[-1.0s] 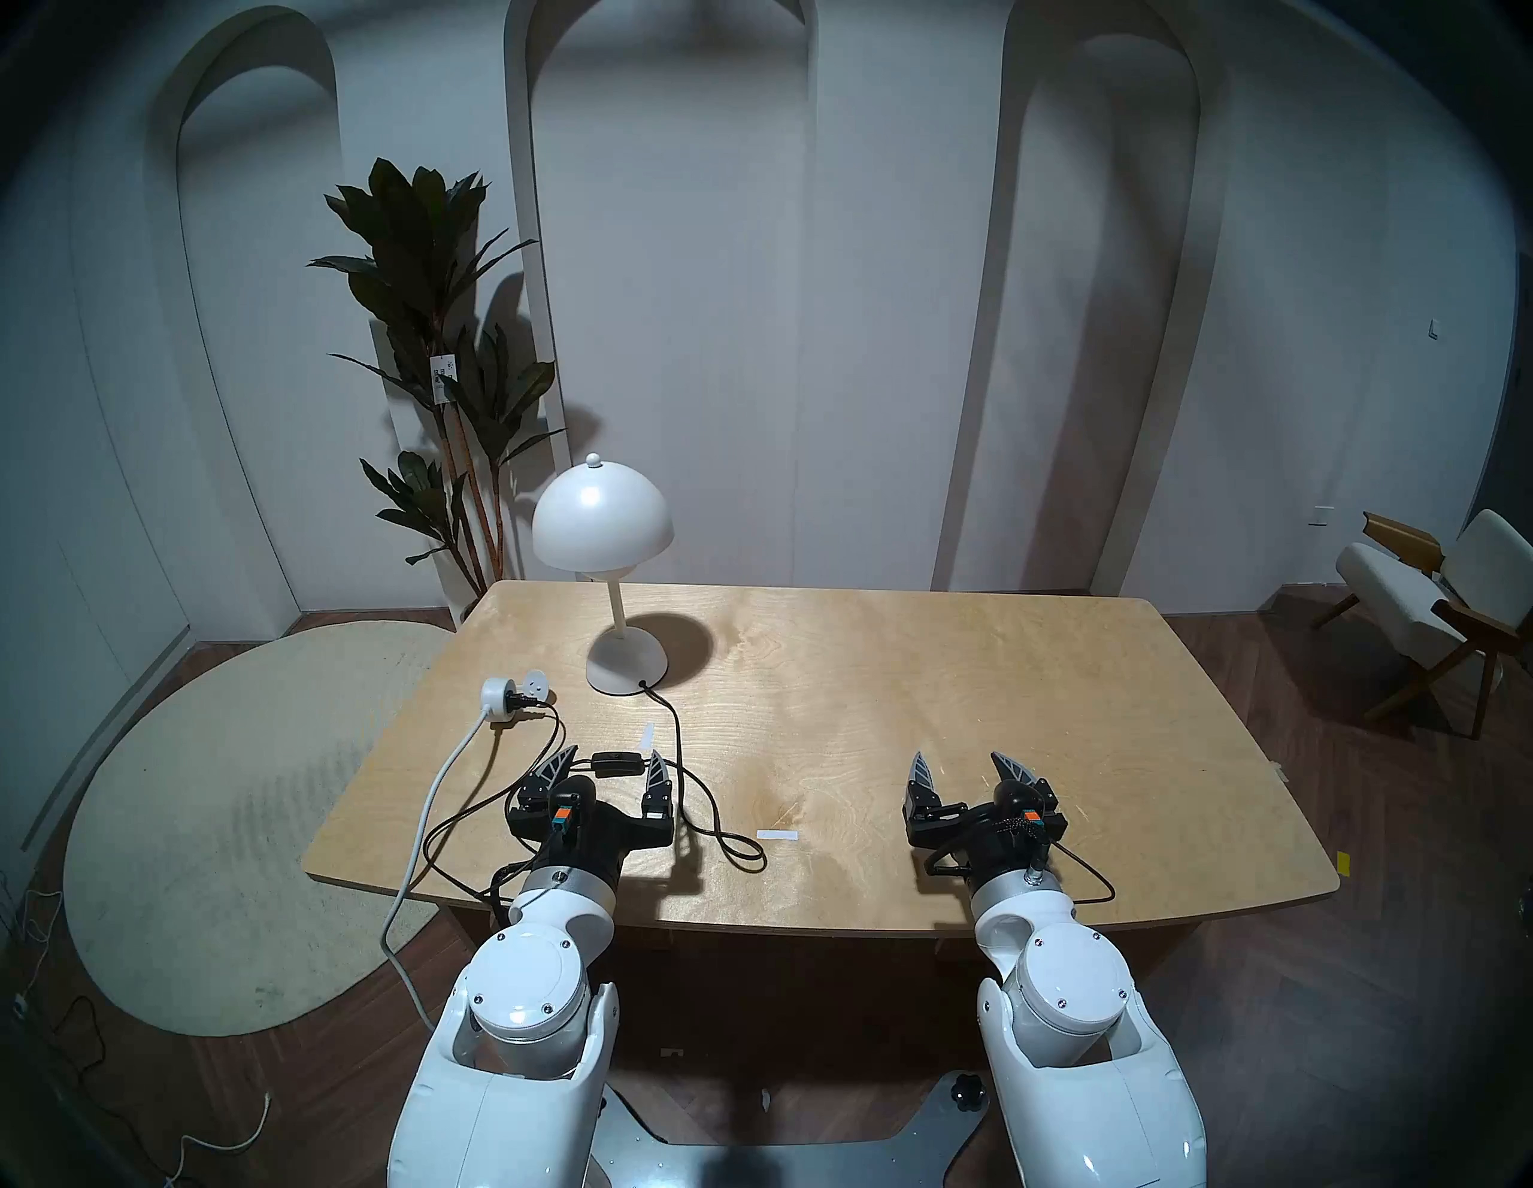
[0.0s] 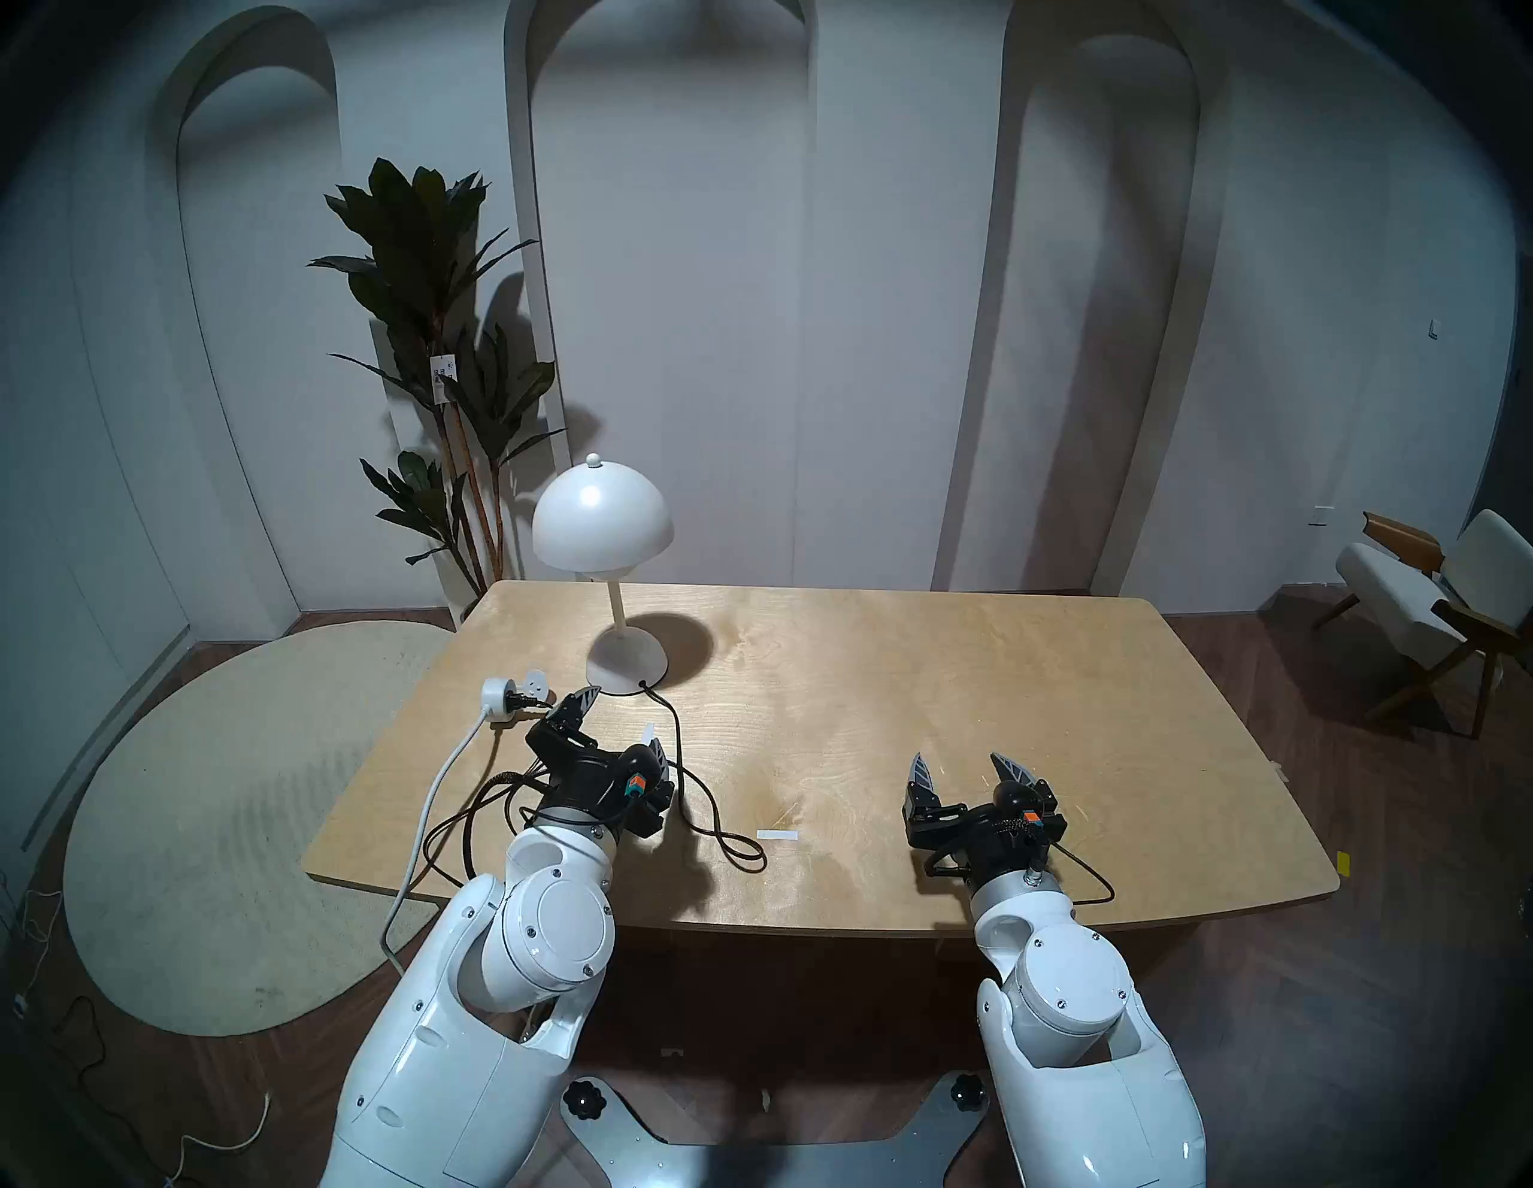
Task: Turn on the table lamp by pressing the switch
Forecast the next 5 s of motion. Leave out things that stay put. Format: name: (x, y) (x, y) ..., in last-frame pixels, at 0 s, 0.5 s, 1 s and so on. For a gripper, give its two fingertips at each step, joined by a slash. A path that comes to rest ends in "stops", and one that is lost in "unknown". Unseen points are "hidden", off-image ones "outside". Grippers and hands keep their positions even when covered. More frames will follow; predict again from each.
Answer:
robot's left gripper: (593, 691)/(645, 741) (588, 650)/(624, 711) (589, 657)/(609, 720) (576, 637)/(586, 701) (579, 636)/(587, 703) (571, 640)/(581, 707) (583, 647)/(593, 712) (595, 660)/(603, 726) (594, 675)/(599, 739) (603, 671)/(608, 734) (616, 678)/(618, 741)

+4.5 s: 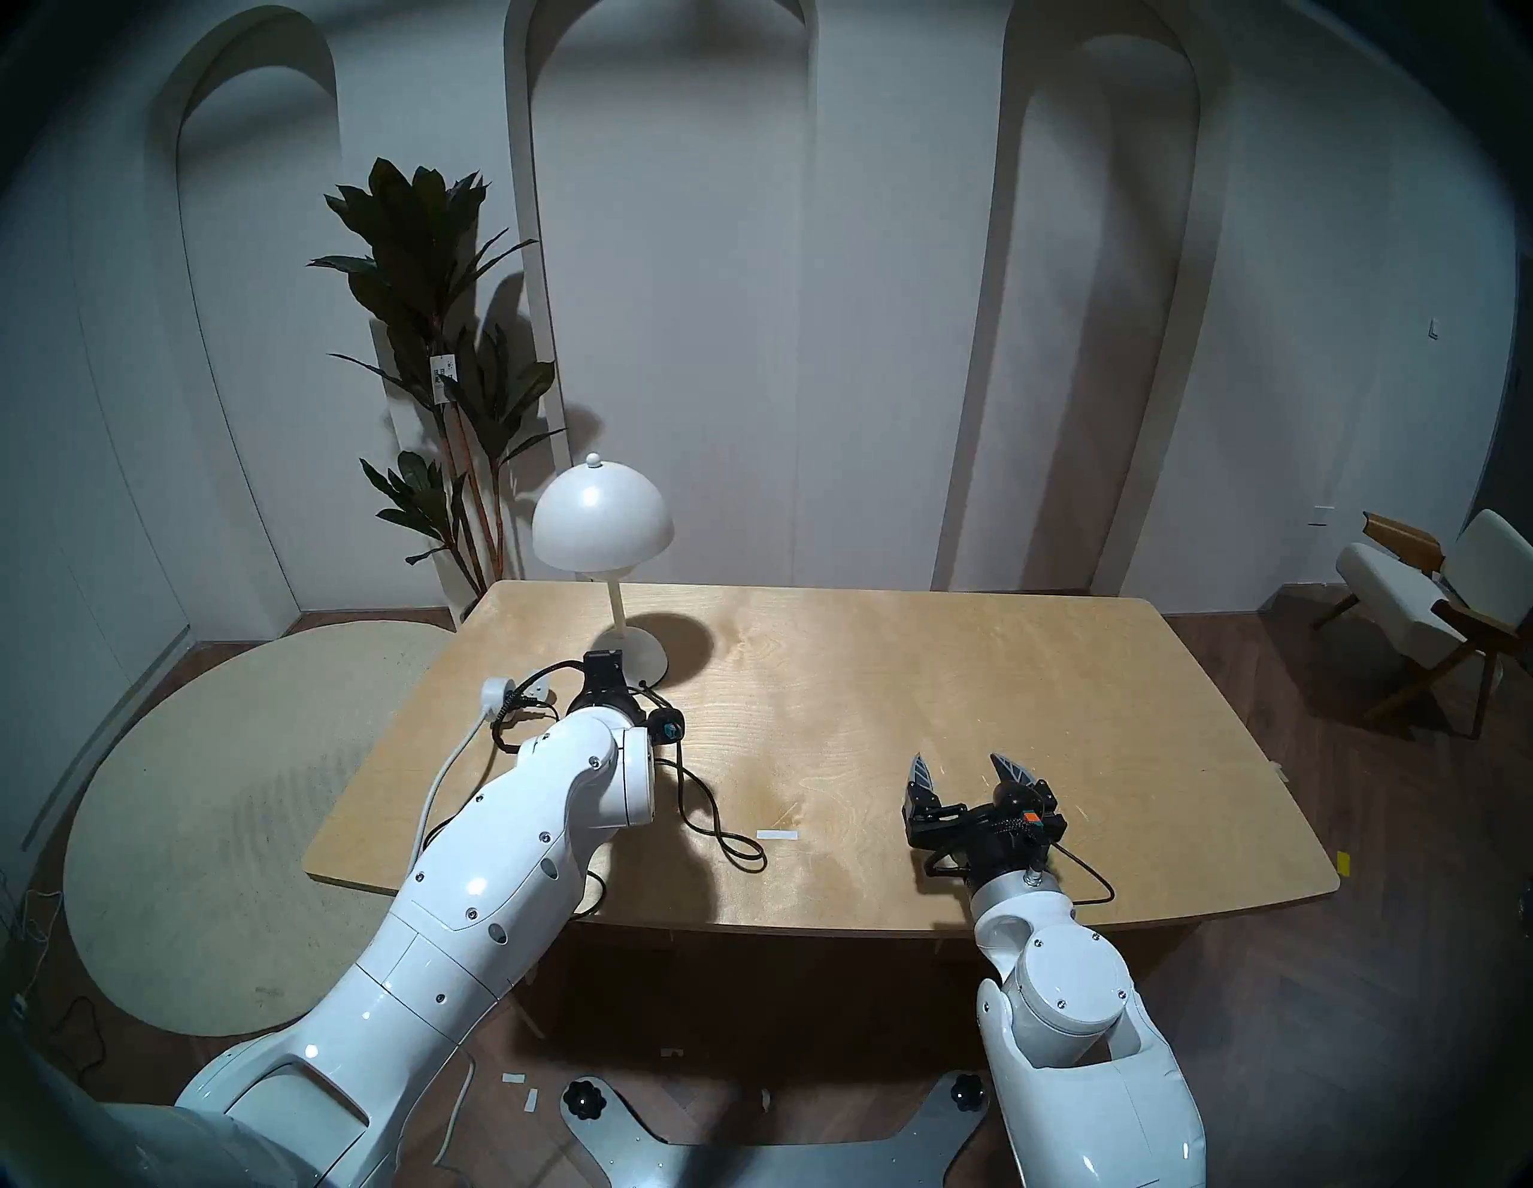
robot's left gripper: (603, 671)/(608, 734) (616, 678)/(618, 741) (608, 664)/(610, 726) (606, 662)/(608, 724) (602, 670)/(604, 732) (606, 676)/(607, 737) (613, 675)/(615, 734) (549, 610)/(577, 665) (517, 619)/(576, 651) (544, 618)/(613, 625) (551, 562)/(629, 572)

